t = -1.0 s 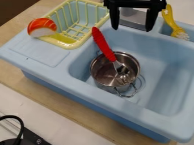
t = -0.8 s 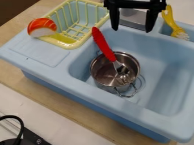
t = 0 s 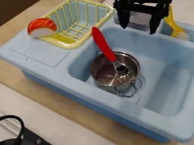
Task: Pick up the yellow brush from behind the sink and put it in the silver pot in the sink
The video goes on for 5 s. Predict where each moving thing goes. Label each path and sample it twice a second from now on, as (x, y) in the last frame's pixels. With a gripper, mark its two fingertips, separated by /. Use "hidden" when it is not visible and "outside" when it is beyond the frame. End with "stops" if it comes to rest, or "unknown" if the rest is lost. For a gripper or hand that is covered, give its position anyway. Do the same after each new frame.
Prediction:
yellow brush: (175, 25) (175, 25) (175, 25) (175, 25) (175, 25) (175, 25) (174, 25) (173, 20) (167, 15) (156, 19) (133, 45)
black robot gripper: (124, 28)/(152, 34) (135, 24)/(162, 30) (141, 14)/(167, 20) (146, 14)/(171, 20) (152, 15)/(176, 21) (159, 19)/(173, 23) (163, 21)/(169, 23) (160, 16)/(165, 18) (152, 10)/(158, 12) (141, 14)/(148, 15) (119, 35)/(126, 36)

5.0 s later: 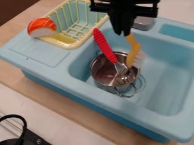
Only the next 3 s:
yellow brush: (133, 45) (118, 57) (116, 64) (104, 62) (102, 61) stops
black robot gripper: (119, 35)/(126, 36) (103, 48)/(111, 49) (102, 57)/(109, 58) (93, 51)/(111, 53) (85, 46)/(114, 48) (107, 45)/(135, 51) (130, 45)/(156, 53)

